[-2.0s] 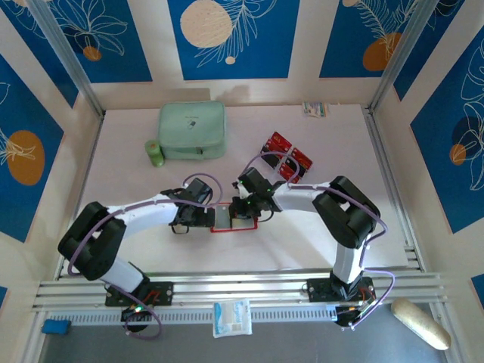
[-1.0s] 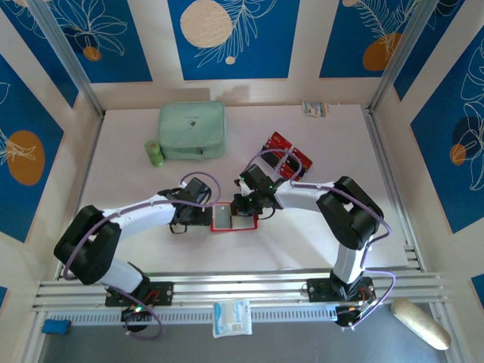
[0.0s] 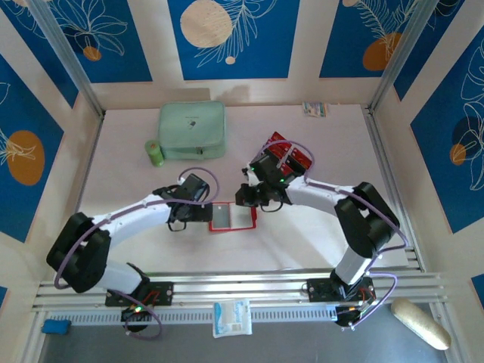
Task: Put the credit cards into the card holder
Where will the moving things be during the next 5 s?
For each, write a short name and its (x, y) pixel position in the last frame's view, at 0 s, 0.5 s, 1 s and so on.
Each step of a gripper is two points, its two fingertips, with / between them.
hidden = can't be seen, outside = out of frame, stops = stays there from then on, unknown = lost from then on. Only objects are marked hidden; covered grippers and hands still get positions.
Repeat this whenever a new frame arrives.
robot's left gripper: (178, 213)/(205, 213) (198, 203)/(225, 204) (206, 209)/(232, 211) (205, 213)/(231, 214) (206, 214)/(232, 215) (210, 212)/(235, 214) (209, 216)/(232, 218) (209, 217)/(231, 218) (208, 217)/(230, 219) (206, 215)/(229, 217) (196, 205)/(221, 205)
robot's right gripper: (238, 202)/(239, 202) (244, 204)/(248, 204) (245, 205)/(248, 205) (245, 206)/(246, 206) (241, 206)/(242, 206) (240, 207)/(241, 207) (240, 206)/(241, 206) (242, 203)/(249, 205) (239, 204)/(245, 206) (237, 205)/(243, 207) (222, 201)/(230, 203)

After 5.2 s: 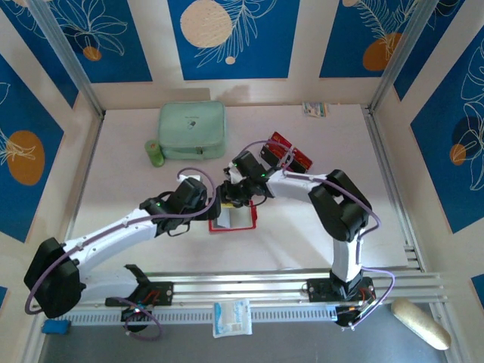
robot's right gripper: (214, 202)/(222, 204) (212, 209)/(219, 211) (218, 191)/(225, 193) (222, 204)/(229, 207) (215, 207)/(222, 210) (227, 197)/(234, 200) (230, 199)/(236, 200) (255, 175)/(262, 176) (285, 169)/(293, 168) (286, 171)/(294, 169) (288, 171)/(290, 170)

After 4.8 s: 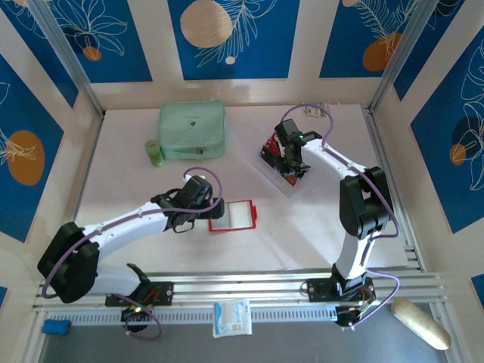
red credit card: (289, 174) (286, 173) (267, 166) (247, 196) (237, 204) (235, 206) (235, 208) (235, 210) (234, 213) stops
robot's left gripper: (191, 206)/(217, 206) (191, 206)/(217, 206) (193, 207)/(219, 208) (192, 210)/(218, 213) (189, 215)/(215, 218) stops
robot's right gripper: (286, 172)/(291, 170) (286, 170)/(286, 170) (269, 163)/(269, 163) (251, 198)/(251, 198) (242, 200)/(242, 200) (242, 203)/(242, 203) (241, 204)/(242, 204) (241, 206)/(242, 206) (240, 209)/(241, 209) stops

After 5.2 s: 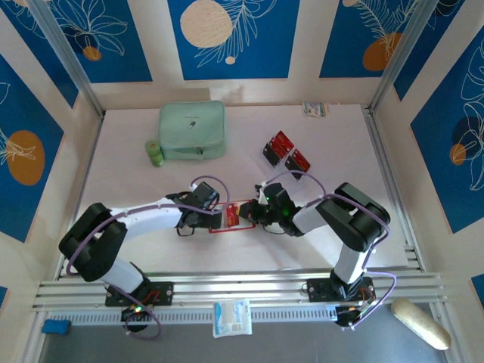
red credit card: (231, 216) (229, 216) (228, 216) (225, 216) (221, 216) (219, 216) stops
robot's left gripper: (188, 217)/(214, 219) (185, 214)/(212, 216) (181, 218)/(207, 219) (180, 218)/(207, 219) (175, 215)/(201, 215) (175, 218)/(201, 219) (176, 218)/(202, 219) (173, 214)/(200, 214) (182, 203)/(209, 200) (197, 207)/(223, 207) (199, 209)/(225, 209)
robot's right gripper: (238, 212)/(239, 212) (236, 211)/(242, 213) (233, 211)/(235, 211) (226, 215)/(227, 215) (231, 213)/(232, 213) (229, 213)/(230, 213) (226, 214)/(226, 214) (230, 209)/(231, 209) (243, 201)/(243, 201) (239, 206)/(240, 206) (244, 202)/(245, 202)

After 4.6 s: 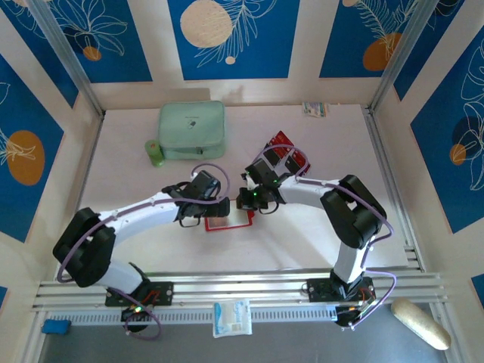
robot's left gripper: (197, 208)/(223, 208) (199, 210)/(225, 209) (200, 211)/(226, 211) (201, 211)/(227, 211) (201, 211)/(227, 211) (201, 212)/(226, 212) (201, 212)/(226, 212) (201, 212)/(226, 213) (200, 213)/(226, 213) (200, 215)/(222, 216) (199, 217)/(221, 217)
robot's right gripper: (240, 206)/(240, 206) (245, 202)/(245, 202) (244, 204)/(245, 204) (239, 205)/(240, 205) (236, 207)/(236, 207) (239, 206)/(239, 206) (238, 207)/(239, 207) (235, 208)/(236, 208) (231, 209)/(232, 209) stops

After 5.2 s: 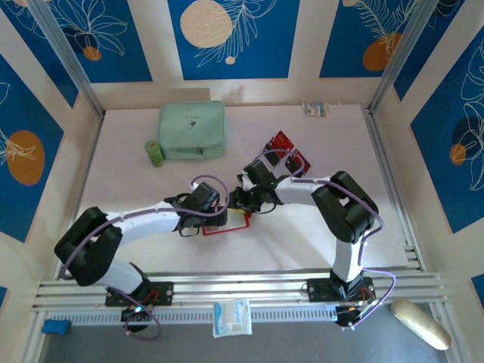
black credit card: (294, 168) (294, 168) (294, 168) (294, 168) (294, 168) hidden (294, 168) (294, 168) (286, 166) (275, 164) (266, 162)
robot's left gripper: (198, 216)/(221, 216) (189, 213)/(216, 213) (179, 213)/(206, 212) (178, 214)/(205, 212) (182, 215)/(208, 214) stops
robot's right gripper: (227, 207)/(234, 209) (217, 205)/(225, 207) (203, 209)/(211, 211) (204, 209)/(211, 211) (210, 199)/(218, 202) (238, 177)/(246, 180) (284, 157)/(291, 156) (293, 163)/(300, 161) (295, 164)/(297, 163) (291, 159)/(291, 159) (262, 167)/(263, 167)

